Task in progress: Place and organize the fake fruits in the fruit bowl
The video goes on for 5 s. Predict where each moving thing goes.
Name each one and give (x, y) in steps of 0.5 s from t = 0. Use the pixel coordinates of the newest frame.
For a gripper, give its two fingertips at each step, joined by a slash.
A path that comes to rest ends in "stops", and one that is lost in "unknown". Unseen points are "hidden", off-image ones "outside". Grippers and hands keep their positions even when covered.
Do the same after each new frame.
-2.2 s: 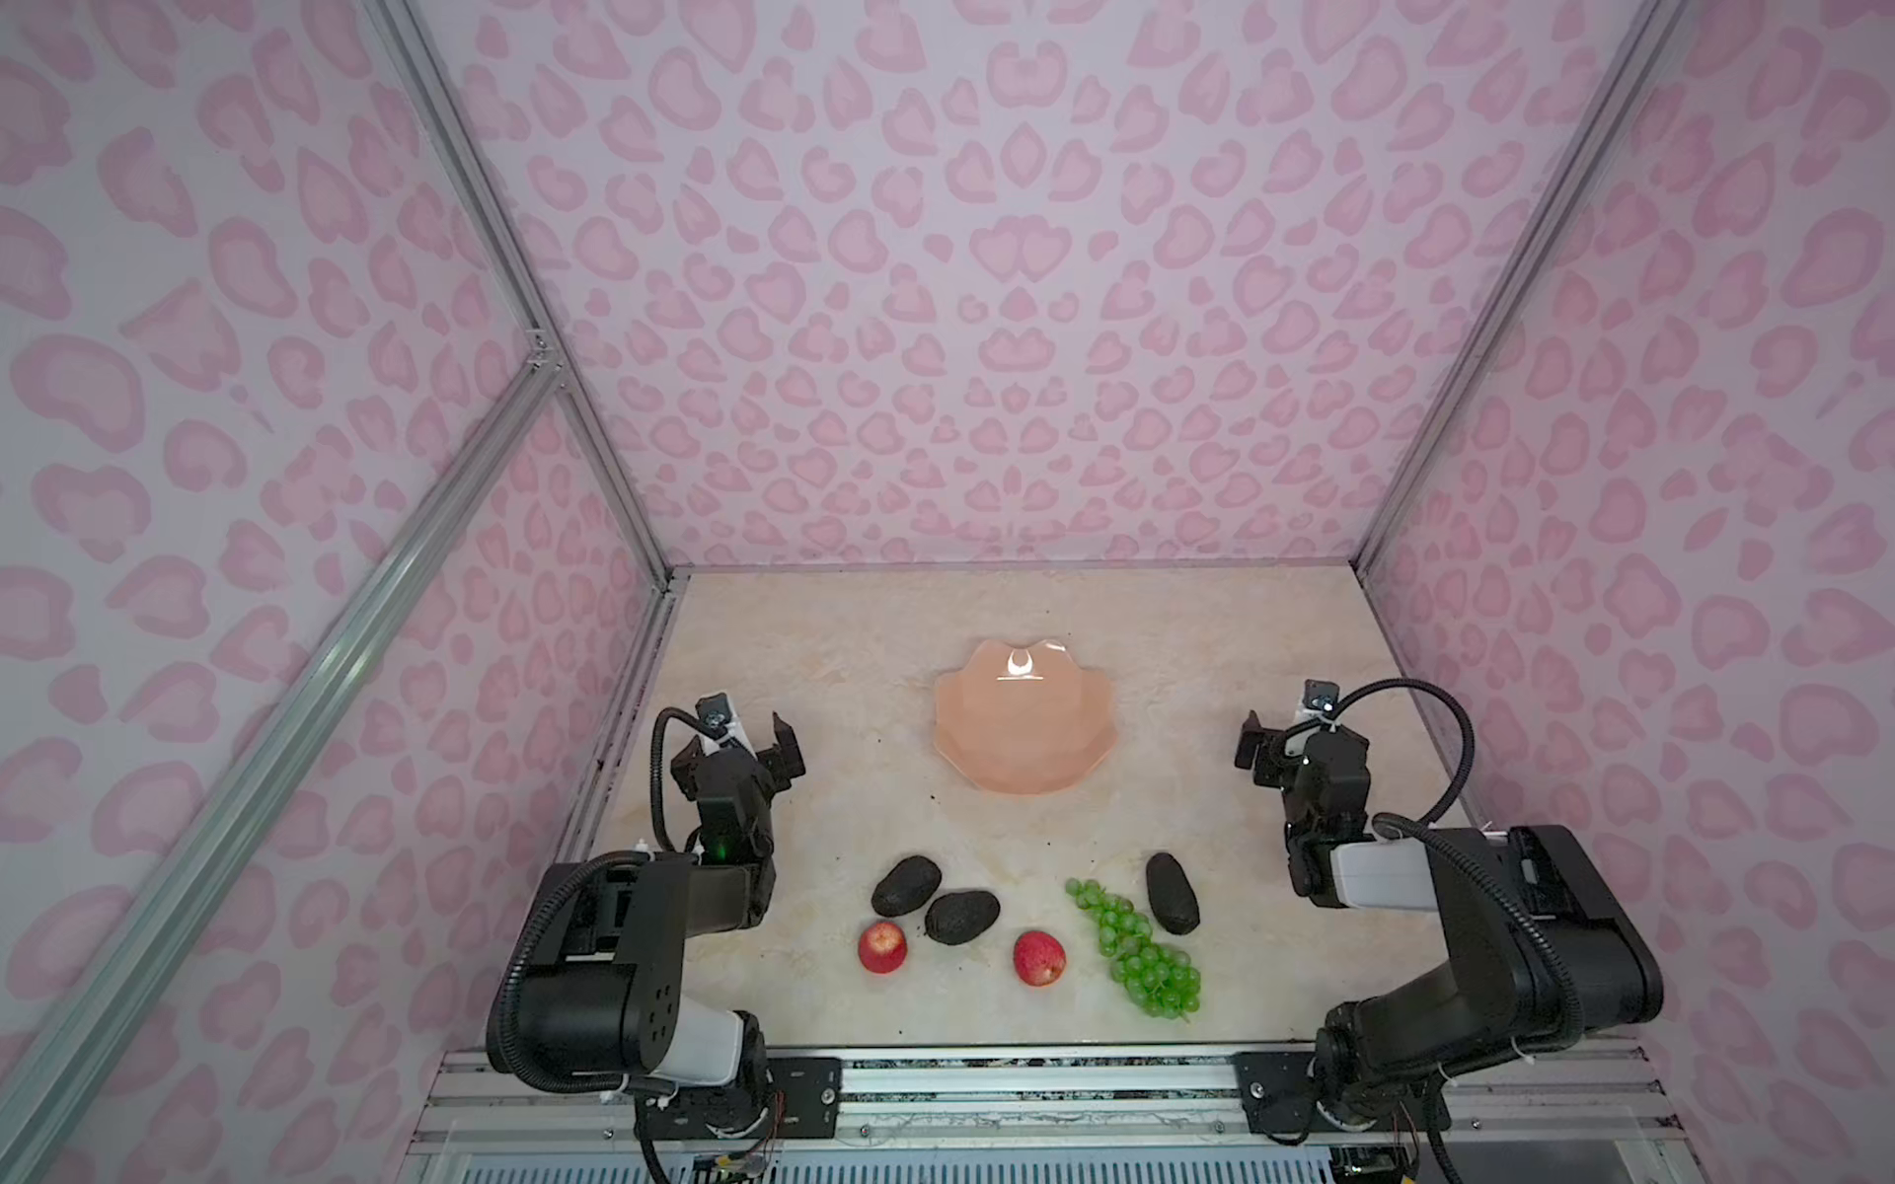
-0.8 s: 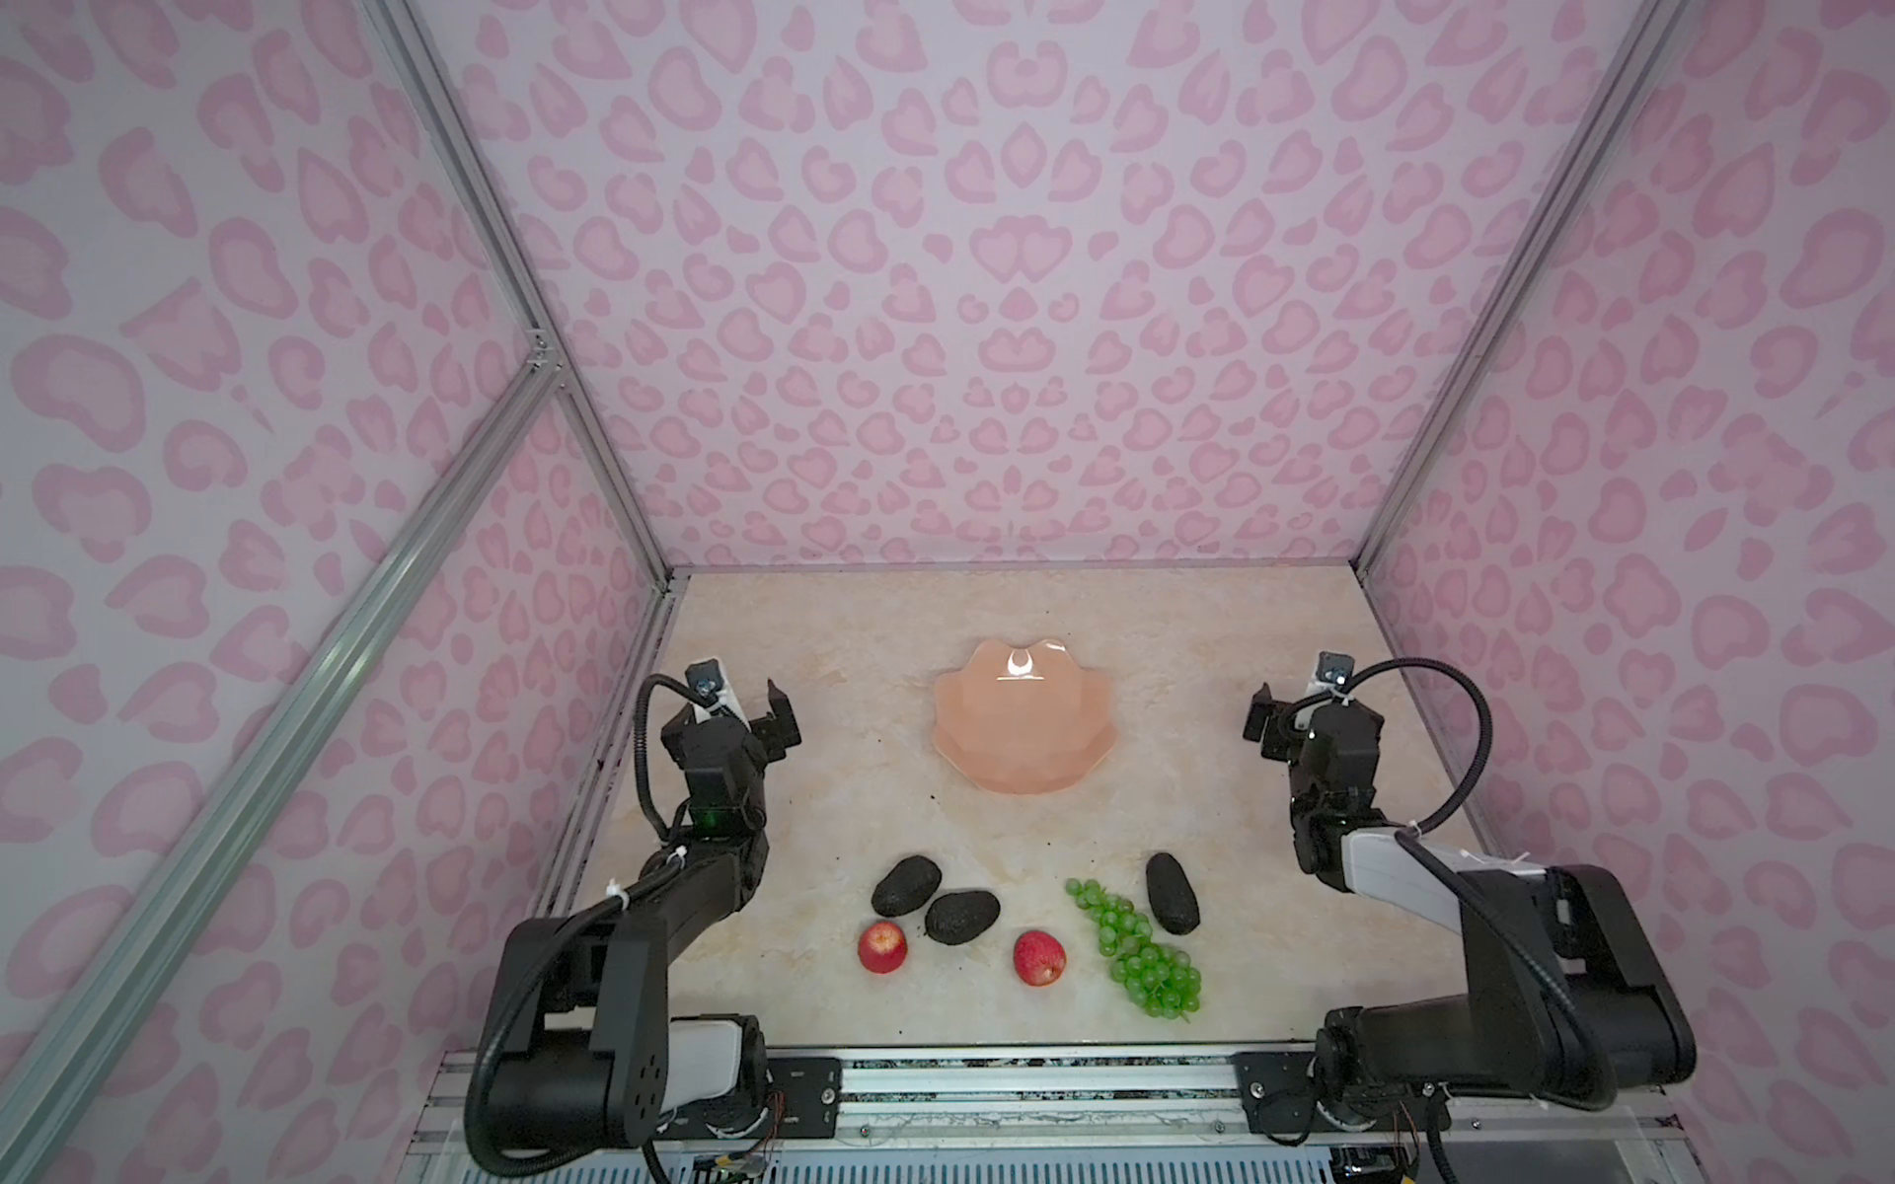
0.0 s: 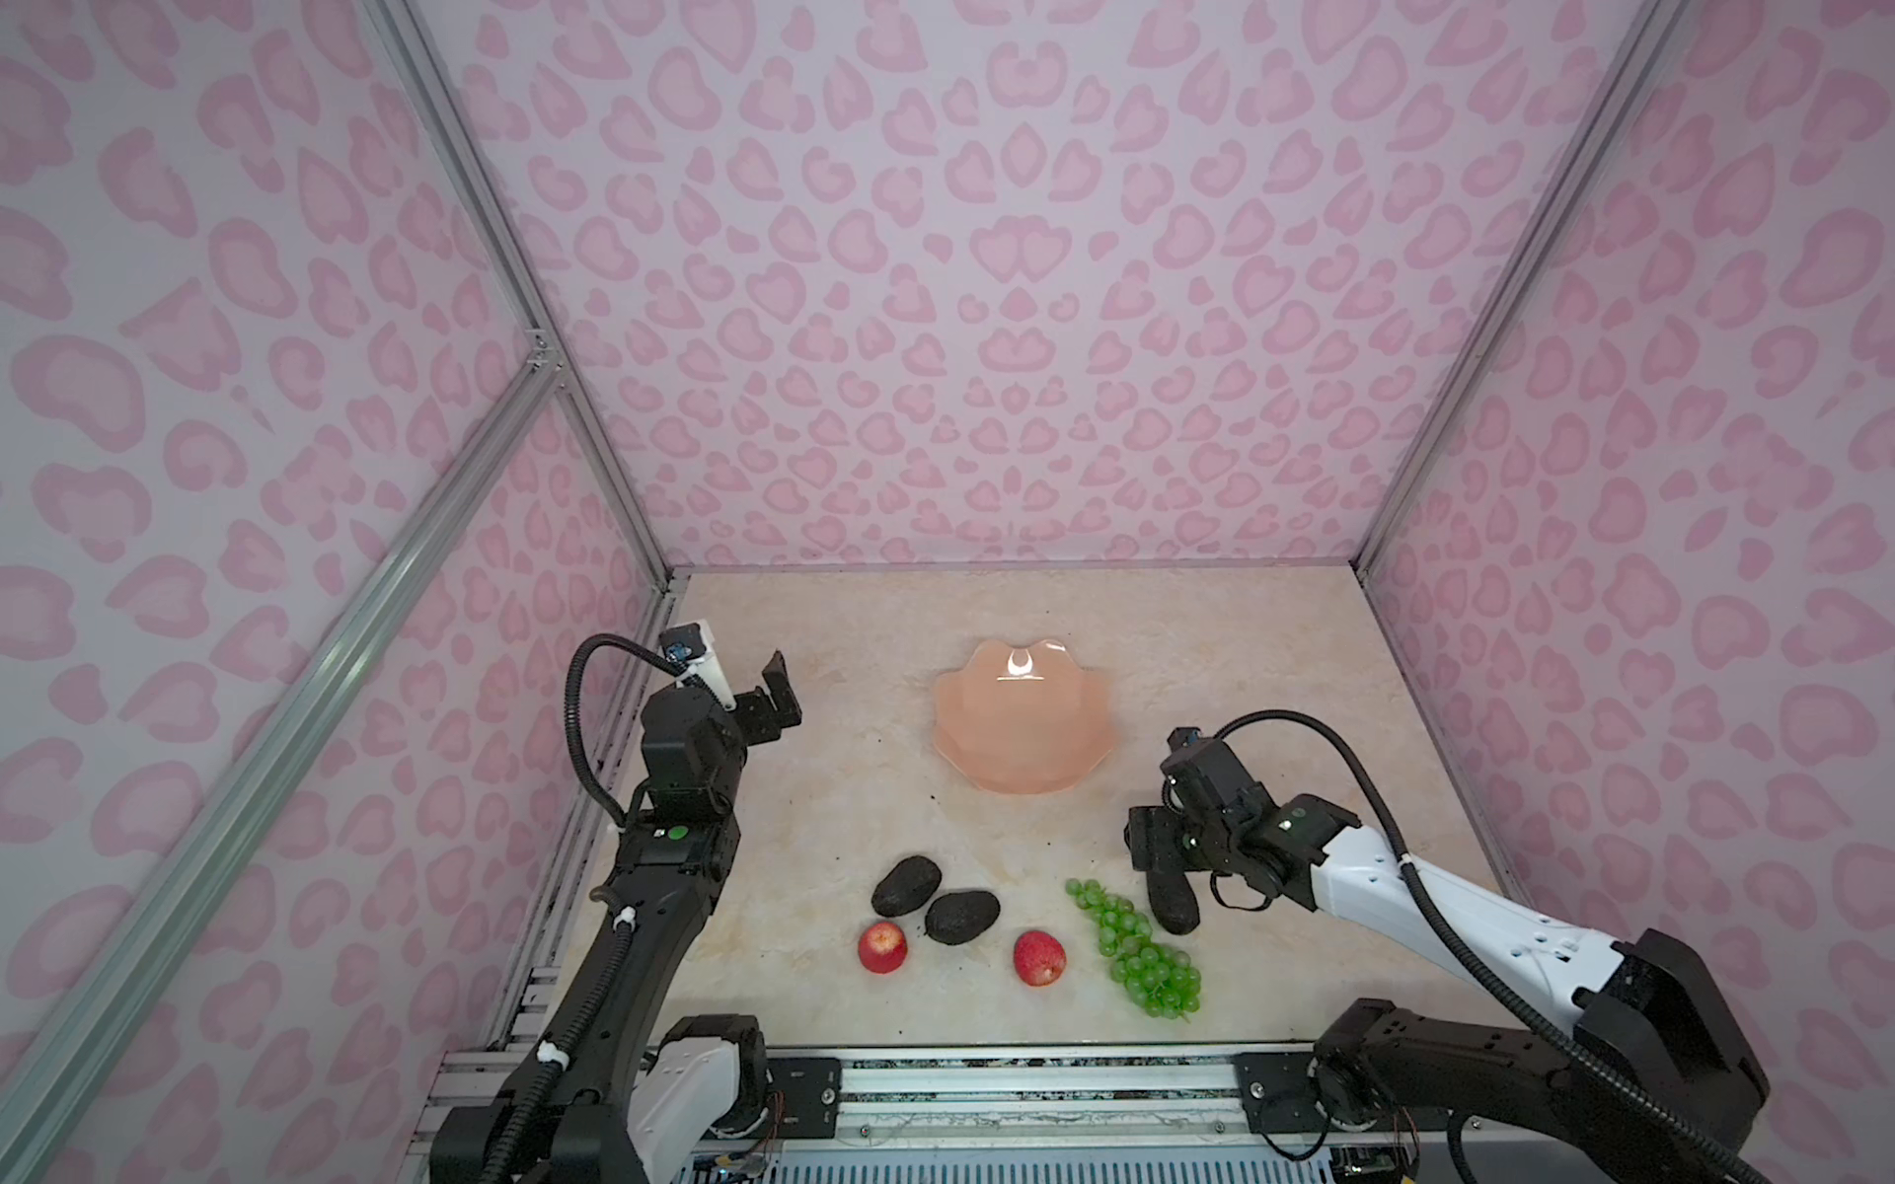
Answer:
dark avocado: (1173, 891) (1170, 875) (1140, 799) (1038, 698) (1024, 714) stops
dark avocado: (906, 885) (906, 885) (906, 885) (906, 885) (906, 885) (906, 885) (906, 885) (903, 887) (895, 885) (921, 797) (967, 716)
robot's left gripper: (697, 673)/(779, 657) (705, 673)/(786, 658) (714, 674)/(794, 660) (722, 675)/(802, 664) (740, 684)/(815, 677) (813, 757)/(880, 764) (857, 828)/(919, 841) (873, 857)/(929, 868) (883, 872)/(920, 879) (899, 775)/(935, 781) (969, 678)/(1001, 684)
robot's right gripper: (1128, 834)/(1193, 833) (1144, 882)/(1191, 885) (1128, 788)/(1162, 787) (1010, 691)/(1039, 684) (1006, 717)/(1039, 709) (1017, 661)/(1076, 655) (1085, 677)/(1151, 680) (1104, 658)/(1172, 665) (1126, 656)/(1196, 665) (1145, 656)/(1215, 670) (1156, 682)/(1226, 697)

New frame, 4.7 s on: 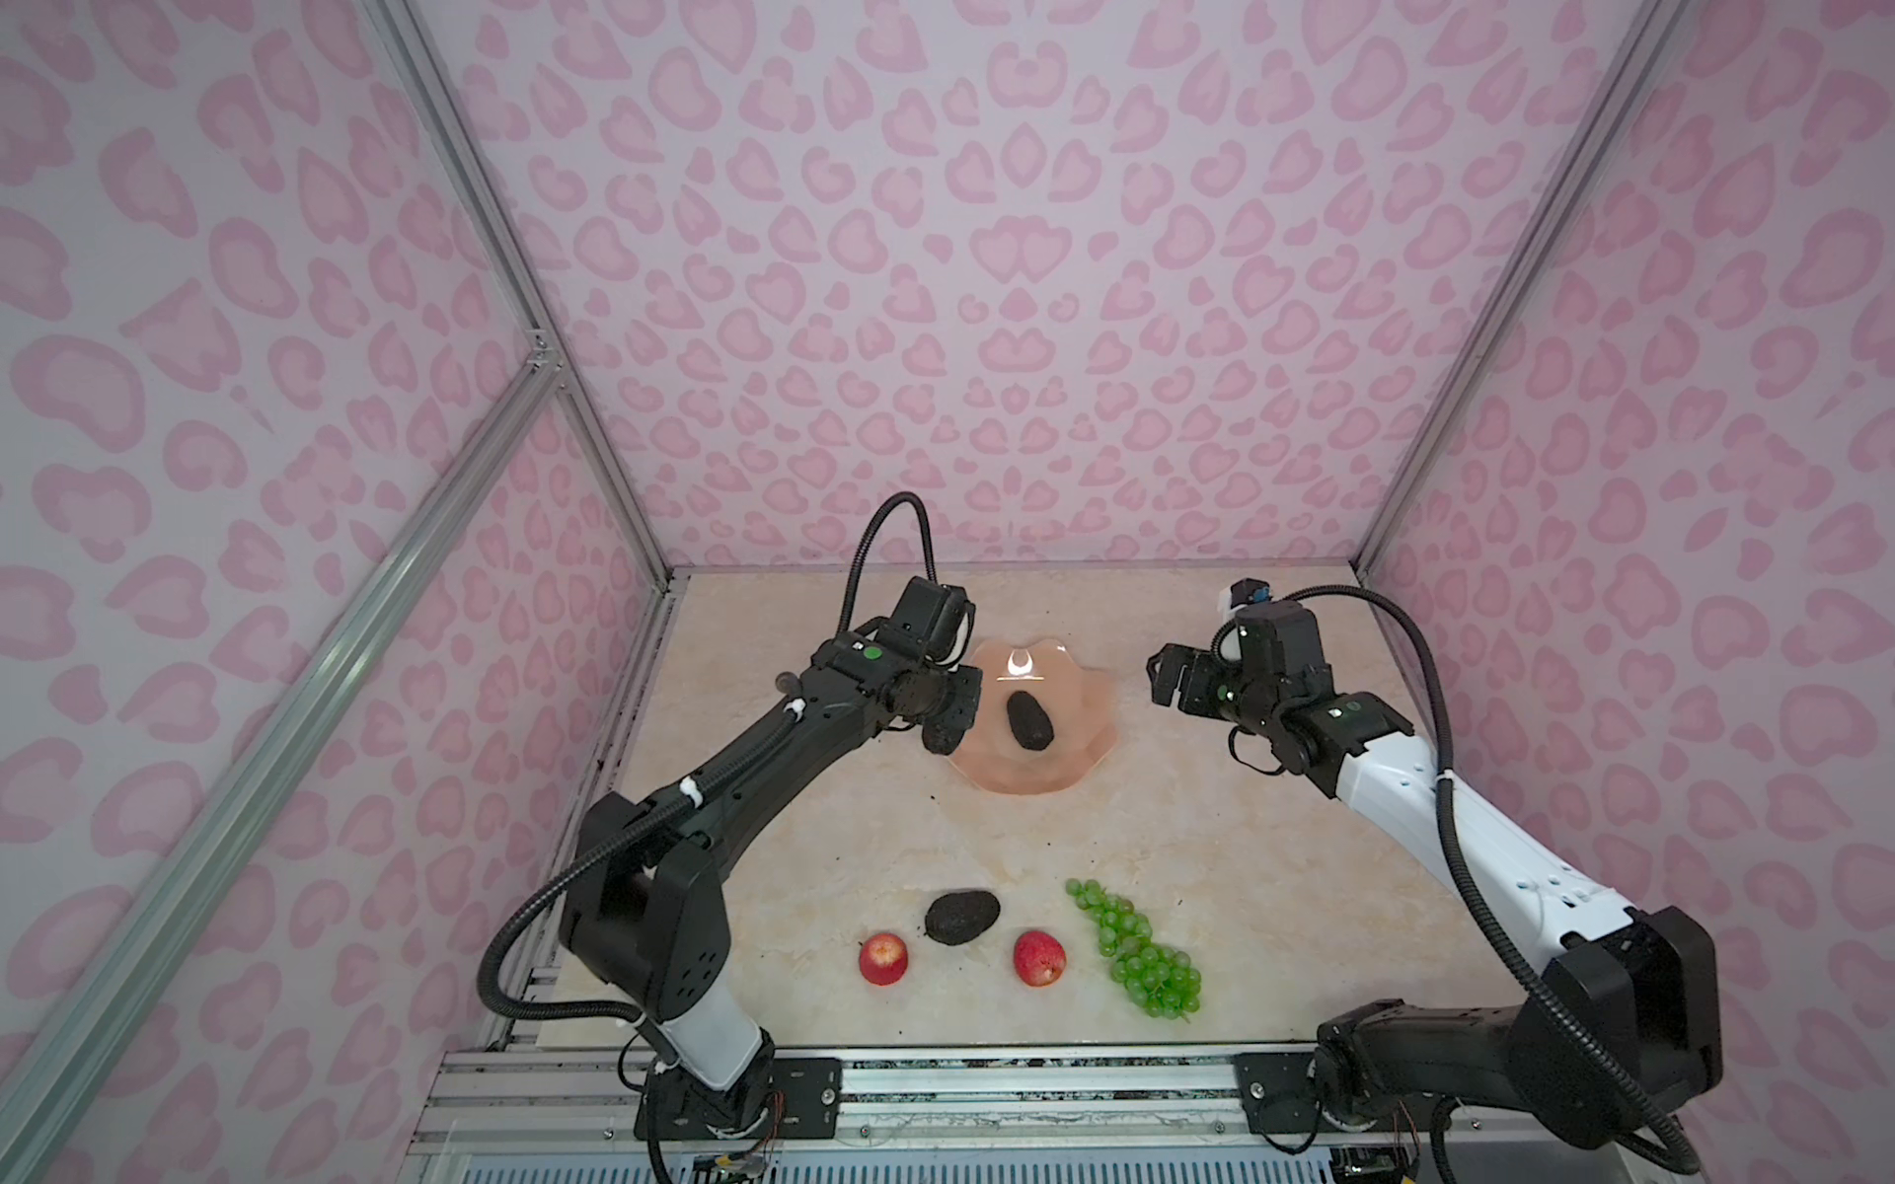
dark avocado: (947, 722) (983, 710) (989, 723) stops
red apple: (882, 956) (882, 956) (882, 956) (882, 956) (882, 956) (882, 956) (882, 956) (882, 956) (882, 956) (882, 956) (891, 915)
red apple: (1039, 956) (1039, 956) (1039, 956) (1039, 956) hidden hidden hidden hidden (1069, 707) stops
robot's left gripper: (941, 694)/(976, 700) (973, 689)/(1005, 694) (970, 689)/(1015, 692) (861, 616)/(918, 608) (763, 660)/(831, 639) (755, 694)/(823, 672) (780, 796)/(840, 770) (807, 864)/(862, 836) (833, 906)/(888, 883) (847, 941)/(901, 923) (862, 954)/(897, 944)
robot's right gripper: (1150, 664)/(1219, 678) (1156, 686)/(1226, 702) (1152, 695)/(1219, 709) (1033, 877)/(1092, 851) (1003, 969)/(1054, 941) (1022, 888)/(1052, 875) (1067, 708)/(1097, 704) (1053, 707)/(1087, 703) (1040, 682)/(1091, 678) (1072, 663)/(1138, 662) (1093, 669)/(1160, 671)

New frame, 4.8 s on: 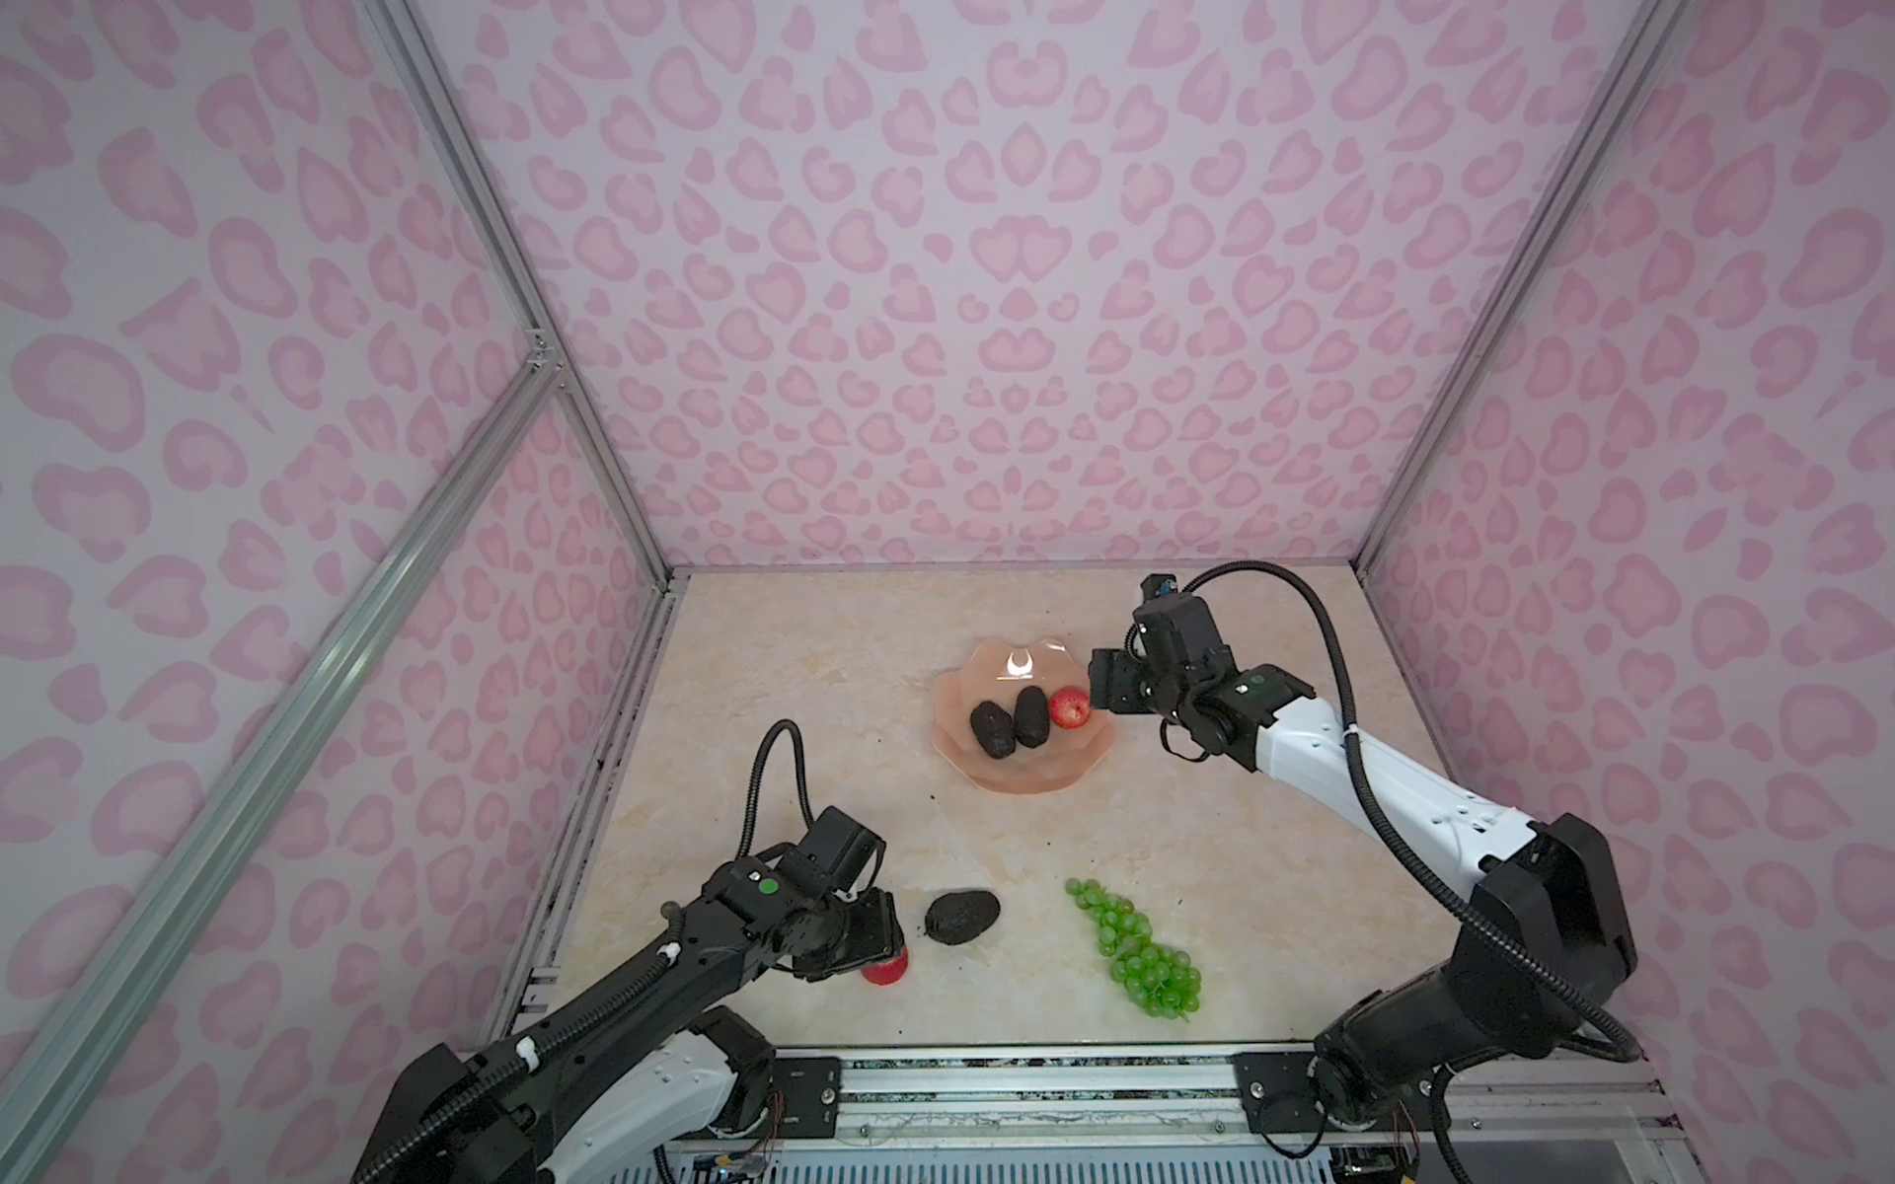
dark avocado: (962, 915) (962, 915) (962, 915) (962, 915) (962, 915) (962, 915) (962, 915) (968, 888) (993, 790) (1026, 673) (1013, 681)
red apple: (882, 956) (905, 854) (940, 761) (960, 725) stops
robot's left gripper: (855, 955)/(902, 941) (870, 891)/(903, 883) (944, 715)/(975, 713) (946, 714)/(975, 713) (941, 715)/(985, 713) (834, 638)/(896, 625) (733, 685)/(802, 662) (715, 694)/(785, 668) (733, 692)/(802, 673) (838, 710)/(889, 725) (845, 716)/(893, 732)
robot's right gripper: (1090, 669)/(1156, 670) (1102, 670)/(1169, 673) (1129, 694)/(1197, 699) (1138, 699)/(1206, 705) (1134, 704)/(1202, 709) (1018, 831)/(1064, 790) (957, 936)/(979, 871) (943, 925)/(955, 890) (986, 774)/(1002, 747) (1013, 666)/(1029, 642) (999, 680)/(1013, 651)

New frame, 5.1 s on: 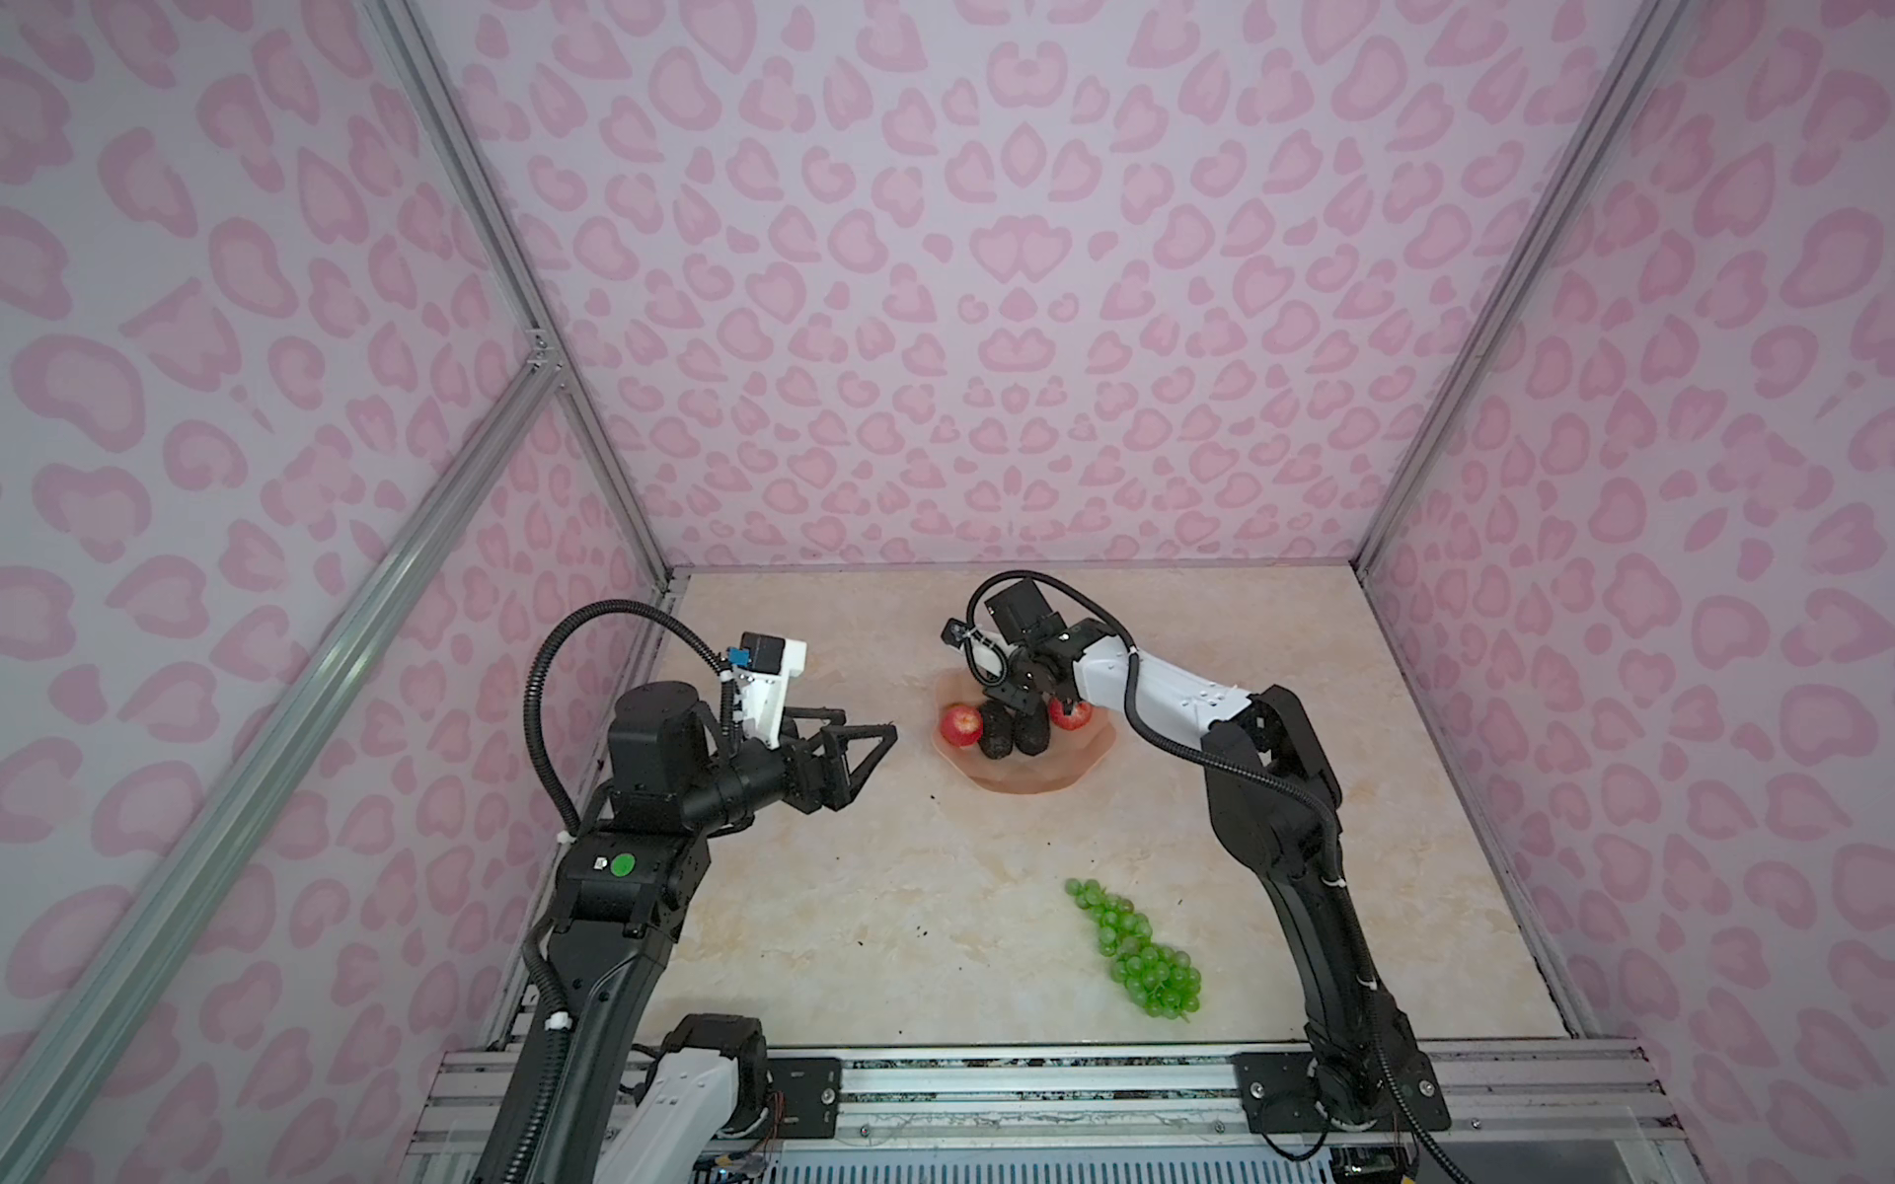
green grape bunch: (1140, 953) (1140, 953) (1140, 953) (1140, 953) (1112, 920) (1083, 861) (1039, 725) (1022, 746) stops
robot's left gripper: (845, 715)/(893, 732) (843, 715)/(892, 733) (846, 713)/(894, 733) (849, 714)/(896, 734) (850, 714)/(896, 733) (850, 714)/(896, 733) (848, 711)/(894, 732) (846, 705)/(894, 725) (818, 696)/(883, 712) (718, 722)/(797, 712) (710, 741)/(783, 724)
robot's right gripper: (996, 692)/(1013, 656) (993, 669)/(1029, 625) (1062, 880)/(1116, 836) (1094, 936)/(1155, 905) (1102, 939)/(1134, 926) (1054, 834)/(1080, 826) (1003, 715)/(1022, 697) (990, 763)/(1015, 727) (1020, 706)/(1071, 657) (1229, 700)/(1312, 706) (1278, 702)/(1361, 717)

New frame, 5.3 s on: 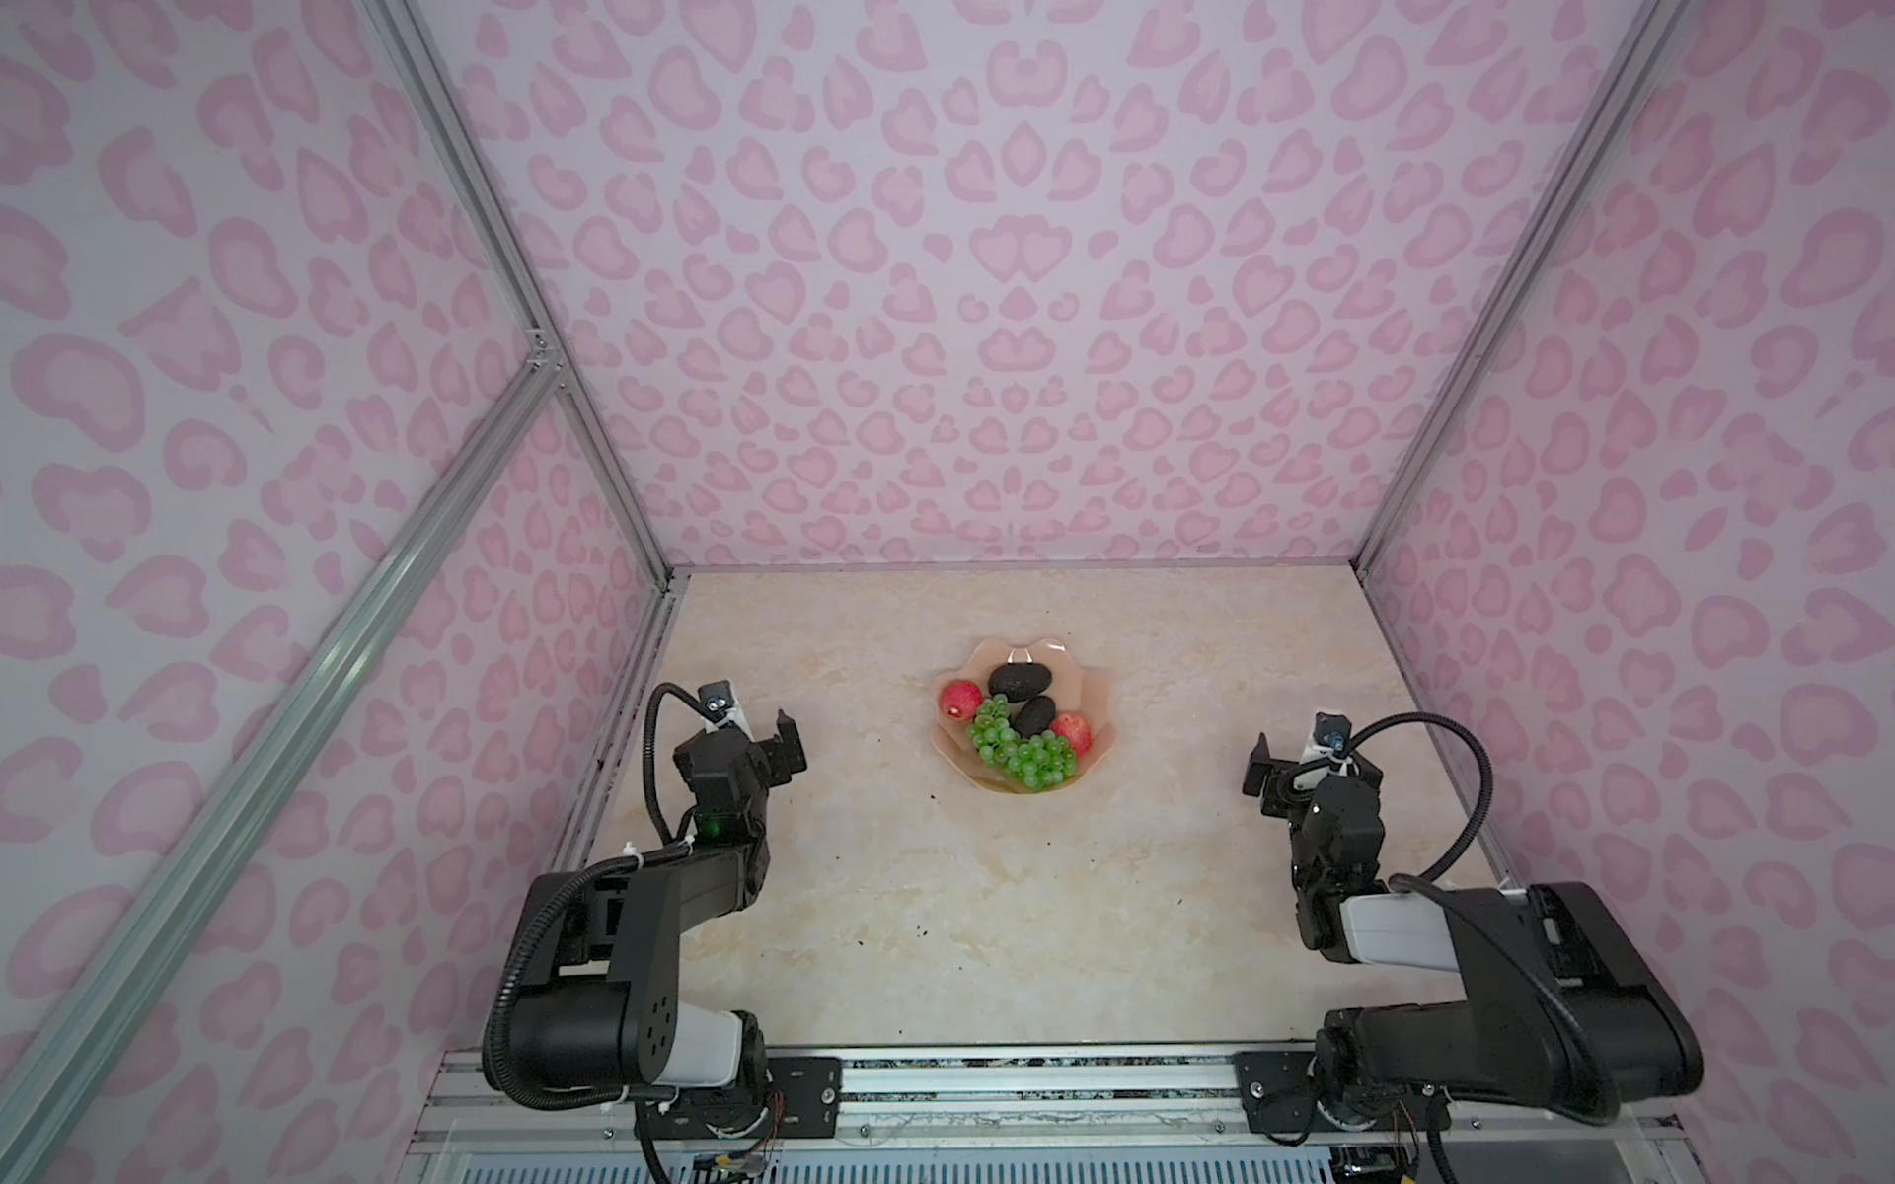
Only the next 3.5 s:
robot's left gripper: (708, 732)/(782, 716) (764, 658)/(825, 646) (792, 624)/(825, 650) (779, 630)/(809, 666) (780, 630)/(810, 666) (764, 671)/(819, 696) (754, 701)/(826, 702) (730, 713)/(806, 707)

